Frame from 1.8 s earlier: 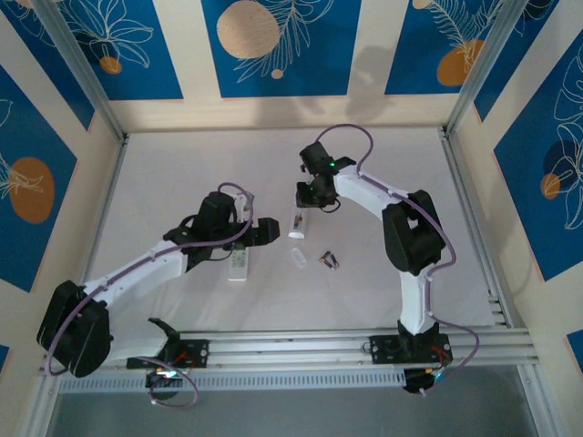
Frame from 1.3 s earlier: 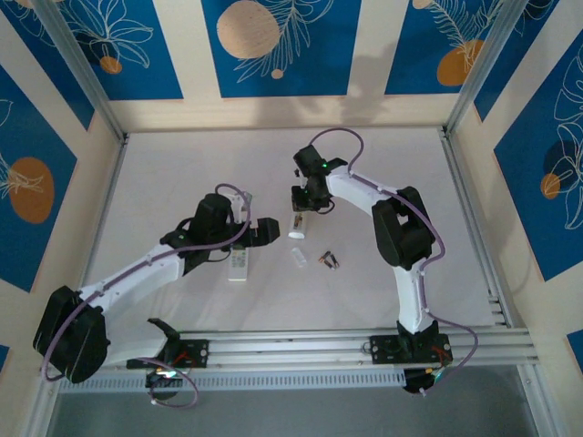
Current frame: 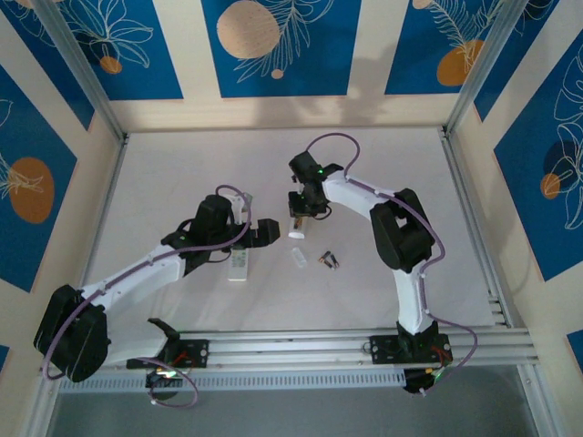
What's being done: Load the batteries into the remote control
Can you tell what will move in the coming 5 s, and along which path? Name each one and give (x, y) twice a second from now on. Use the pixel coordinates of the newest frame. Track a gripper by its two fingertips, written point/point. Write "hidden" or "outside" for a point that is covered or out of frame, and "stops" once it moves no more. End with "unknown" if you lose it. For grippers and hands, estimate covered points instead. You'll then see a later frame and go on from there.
robot's left gripper: (255, 231)/(279, 229) (255, 231)/(279, 229) (254, 233)/(279, 230) (254, 233)/(278, 231) (255, 232)/(279, 230) (252, 231)/(277, 231) (247, 200)/(268, 229) (246, 216)/(264, 249) stops
robot's right gripper: (296, 213)/(301, 213) (298, 215)/(304, 215) (297, 217)/(301, 217) (296, 220)/(299, 220) (295, 222)/(296, 222) (301, 212)/(303, 213) (337, 245)/(345, 245) (336, 257)/(344, 257) (332, 260)/(336, 260) (336, 254)/(338, 254) (298, 220)/(300, 220)

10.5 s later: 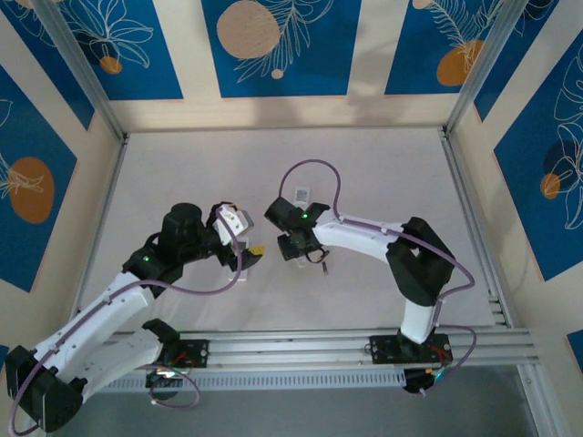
white battery cover: (299, 258) (299, 258) (299, 258) hidden (295, 208) (295, 208) (294, 208) hidden (295, 206) (296, 208) (298, 217)
robot's left gripper: (243, 213)/(262, 246) (243, 213)/(262, 245) (242, 213)/(263, 243) (263, 207)/(283, 199) (286, 210)/(299, 204) (276, 206)/(293, 203) (285, 206)/(294, 204) (287, 208)/(294, 208) (286, 187)/(291, 187) (295, 198)/(300, 199) (297, 208)/(302, 209)
robot's right gripper: (290, 250)/(304, 244) (292, 259)/(302, 255) (297, 252)/(297, 252) (295, 214)/(295, 214) (288, 214)/(289, 213) (287, 213)/(287, 212) (287, 214)/(287, 214) (288, 215)/(288, 215) (299, 216)/(319, 203) (331, 232)/(362, 232) (338, 229)/(368, 232)

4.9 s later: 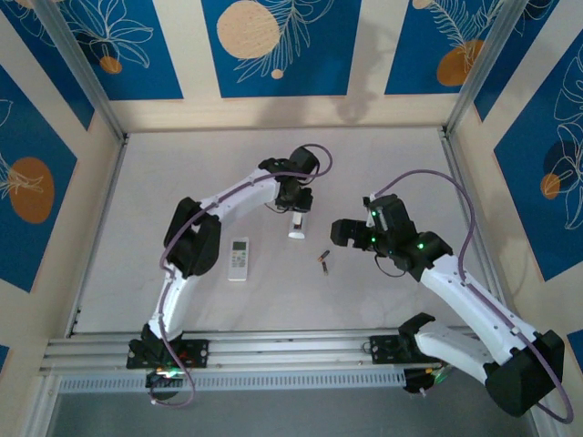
robot's left gripper: (297, 207)/(302, 207) (296, 212)/(301, 212) (296, 213)/(302, 213) (299, 213)/(304, 213) (298, 214)/(303, 214) (297, 217)/(305, 218) (294, 218)/(306, 220) (300, 212)/(316, 216) (300, 209)/(314, 214) (300, 217)/(311, 221) (303, 218)/(309, 221)

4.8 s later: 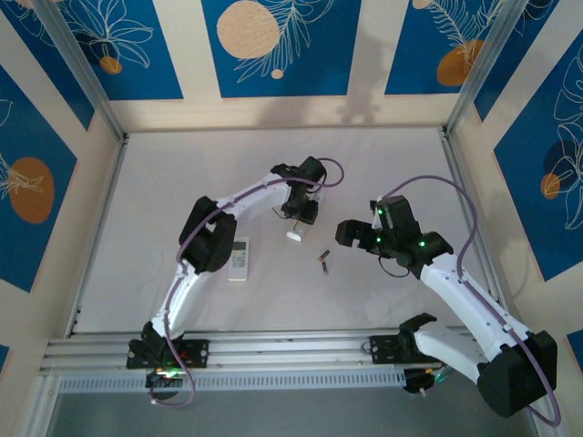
robot's left gripper: (302, 218)/(310, 221) (302, 216)/(307, 218) (300, 214)/(305, 216) (300, 214)/(305, 216) (302, 218)/(305, 219) (303, 219)/(306, 220) (303, 218)/(306, 220) (301, 219)/(305, 222) (305, 207)/(305, 207) (315, 207)/(315, 207) (340, 197)/(340, 197)
robot's right gripper: (341, 232)/(371, 239) (341, 232)/(371, 239) (341, 232)/(370, 239) (341, 232)/(370, 239) (341, 232)/(371, 238) (343, 231)/(372, 238) (343, 231)/(373, 238) (343, 230)/(372, 239) (343, 230)/(371, 238) (350, 190)/(370, 203) (342, 189)/(353, 211)

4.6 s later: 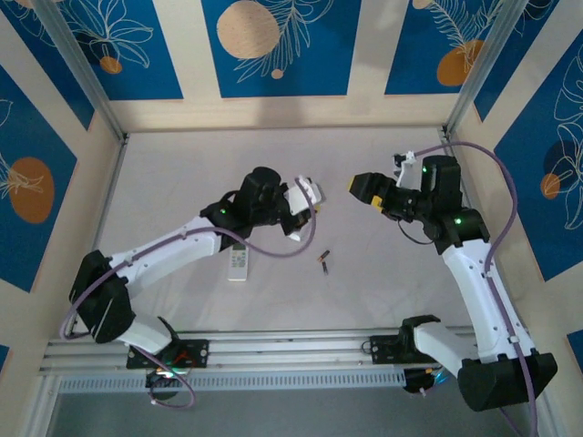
white battery cover: hidden hidden hidden (342, 170) (335, 175) (328, 180) (319, 192) (305, 215) (301, 223) stops
robot's left gripper: (318, 206)/(318, 207) (344, 192)/(344, 192) (343, 176)/(343, 176) (346, 173)/(346, 173) (346, 171)/(346, 171) (325, 174)/(336, 204) (275, 187)/(290, 225) (263, 224)/(264, 261) (264, 229)/(261, 265) stops
robot's right gripper: (349, 185)/(367, 196) (342, 188)/(351, 210) (350, 175)/(353, 184) (354, 171)/(355, 174) (351, 169)/(352, 171) (351, 152)/(353, 153) (316, 198)/(318, 198) (299, 218)/(301, 217) (304, 213)/(306, 212) (303, 216)/(304, 215) (300, 219)/(302, 218)

